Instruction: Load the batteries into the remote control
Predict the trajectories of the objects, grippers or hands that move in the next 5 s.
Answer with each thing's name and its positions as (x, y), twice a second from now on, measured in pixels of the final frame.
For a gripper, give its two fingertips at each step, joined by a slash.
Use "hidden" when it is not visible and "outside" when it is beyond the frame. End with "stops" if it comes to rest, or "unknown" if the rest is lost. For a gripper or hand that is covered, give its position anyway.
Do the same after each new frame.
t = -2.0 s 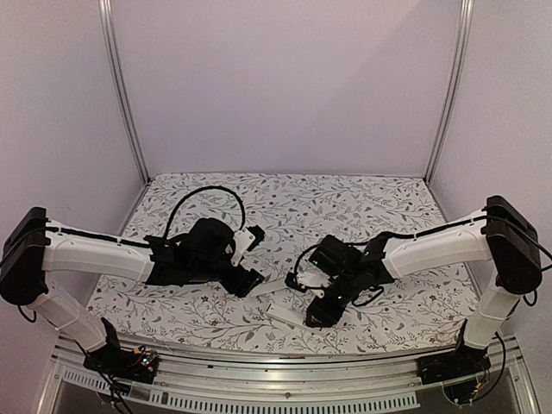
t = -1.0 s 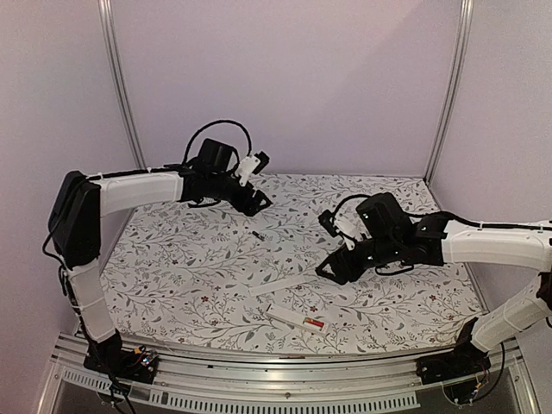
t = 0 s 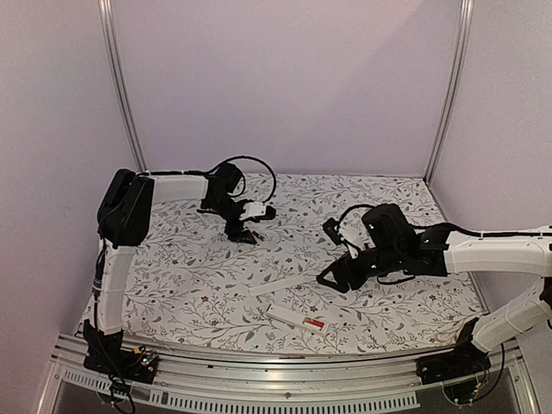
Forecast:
dark battery: (258, 235) (258, 235) (257, 237) (261, 230) (275, 166) (282, 164) (292, 209) hidden hidden hidden hidden
robot's left gripper: (258, 223)/(255, 244) (260, 231)/(258, 243) (258, 238)/(257, 243) (261, 233)/(261, 234) (273, 165)/(274, 166) (282, 159)/(282, 160) (284, 184)/(284, 186) (298, 299)/(298, 301) (311, 320)/(310, 322) (306, 325)/(306, 326) (310, 325)/(310, 326)
robot's right gripper: (318, 280)/(332, 269) (319, 277)/(332, 267) (320, 276)/(333, 265) (323, 273)/(337, 262) (333, 211)/(345, 203) (322, 155)/(328, 146) (327, 171)/(335, 162) (345, 279)/(360, 277) (348, 296)/(362, 296) stops

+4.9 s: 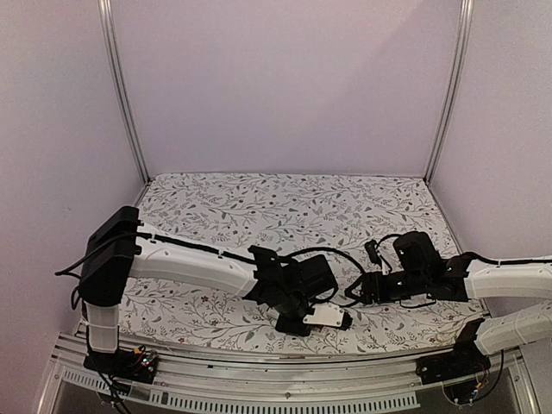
robot's left gripper: (310, 325)/(309, 327) (309, 328)/(308, 329) (309, 330)/(308, 332) (311, 328)/(309, 334) (313, 327)/(310, 335) (310, 296)/(306, 320) (269, 299)/(260, 331) (279, 304)/(271, 334) (280, 298)/(274, 327) (276, 303)/(273, 323) (270, 308)/(269, 326)
robot's right gripper: (346, 293)/(360, 293) (346, 293)/(360, 292) (346, 290)/(360, 290) (347, 288)/(361, 287) (347, 288)/(361, 287) (344, 282)/(357, 278) (332, 277)/(346, 274) (334, 285)/(348, 284) (333, 283)/(347, 283) (335, 284)/(349, 285) (338, 284)/(353, 285)

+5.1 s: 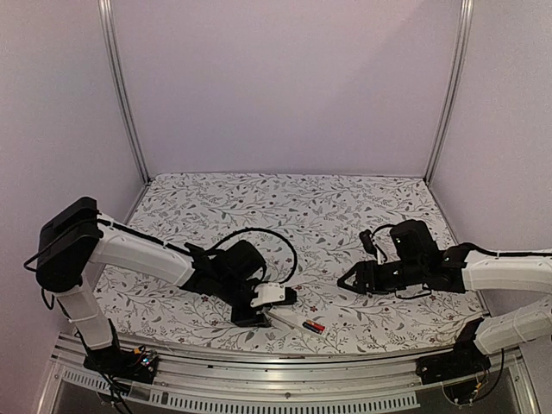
dark battery: (310, 329) (310, 329) (311, 328) (313, 326) (317, 326) (318, 322) (319, 321) (319, 321) hidden hidden hidden
robot's left gripper: (270, 308)/(269, 327) (275, 299)/(272, 324) (279, 302)/(277, 320) (274, 307)/(274, 323) (274, 313)/(275, 329) (273, 317)/(275, 334) (271, 316)/(274, 337) (276, 314)/(278, 335) stops
robot's right gripper: (338, 284)/(353, 285) (340, 283)/(354, 285) (342, 283)/(357, 284) (343, 284)/(358, 286) (344, 287)/(359, 289) (341, 295)/(358, 298) (317, 307)/(340, 308) (309, 315)/(336, 314) (308, 319)/(335, 317) stops

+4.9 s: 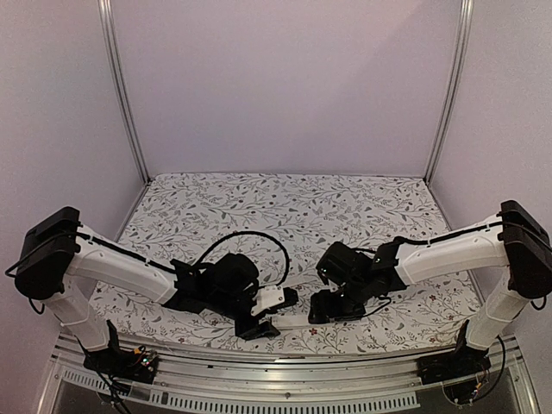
robot's left gripper: (276, 314)/(279, 335) (276, 314)/(279, 335) (277, 314)/(279, 334) (277, 314)/(279, 334) (277, 314)/(279, 334) (277, 314)/(279, 334) (277, 312)/(280, 334) (277, 298)/(281, 321) (256, 261)/(270, 283) (252, 275)/(262, 298) (253, 283)/(258, 296)
robot's right gripper: (310, 320)/(334, 318) (314, 320)/(333, 318) (311, 320)/(336, 317) (317, 305)/(329, 303) (317, 315)/(317, 315) (314, 323)/(314, 323) (317, 316)/(317, 316) (317, 317)/(317, 317) (310, 277)/(329, 275) (307, 258)/(324, 255) (301, 273)/(317, 271)

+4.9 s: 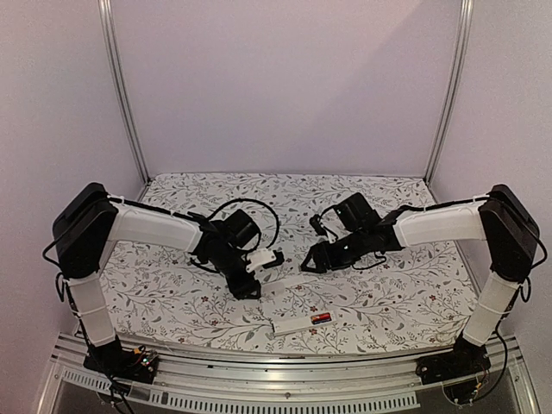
white battery cover: (278, 285) (278, 285) (278, 285) (278, 285) (278, 285) (278, 285) (278, 285) (278, 285) (278, 285) (282, 284) (297, 289)
robot's left gripper: (251, 281)/(258, 298) (254, 285)/(258, 297) (253, 272)/(258, 285) (252, 288)/(255, 296) (248, 280)/(254, 293) (241, 275)/(247, 290) (219, 250)/(235, 257) (205, 242)/(223, 246) (203, 241)/(221, 245) (202, 239)/(220, 242) (202, 236)/(220, 239)
robot's right gripper: (303, 268)/(318, 265) (298, 275)/(312, 274) (298, 268)/(312, 266) (302, 272)/(316, 269) (306, 277)/(319, 273) (298, 263)/(308, 250) (271, 278)/(270, 252) (266, 288)/(265, 266) (279, 291)/(278, 272) (287, 290)/(287, 280) (301, 296)/(302, 287)

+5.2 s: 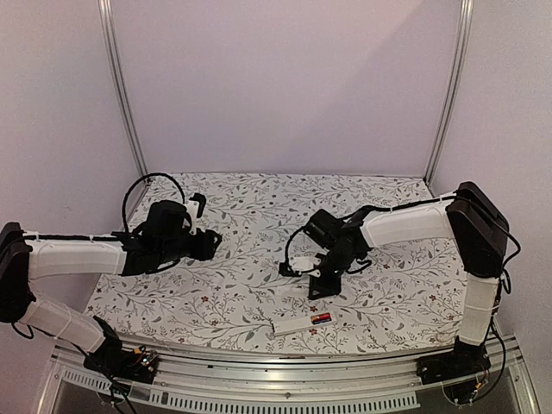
white battery cover: (306, 292) (308, 292) (308, 292) (308, 292) (308, 292) (308, 292) (309, 296) (309, 293) (304, 279) (295, 243) (287, 224)
robot's left gripper: (202, 235)/(220, 238) (202, 235)/(220, 239) (202, 235)/(220, 239) (202, 235)/(220, 239) (202, 235)/(220, 239) (202, 235)/(220, 238) (202, 235)/(219, 238) (202, 234)/(220, 238) (207, 228)/(223, 232) (224, 217)/(243, 231) (244, 213)/(263, 219)
robot's right gripper: (314, 299)/(315, 290) (309, 295)/(311, 282) (281, 291)/(282, 284) (282, 292)/(283, 287) (282, 292)/(283, 287) (281, 291)/(282, 289) (282, 290)/(282, 290) (280, 285)/(280, 285) (276, 265)/(277, 265) (268, 214)/(269, 214) (261, 188)/(261, 188)

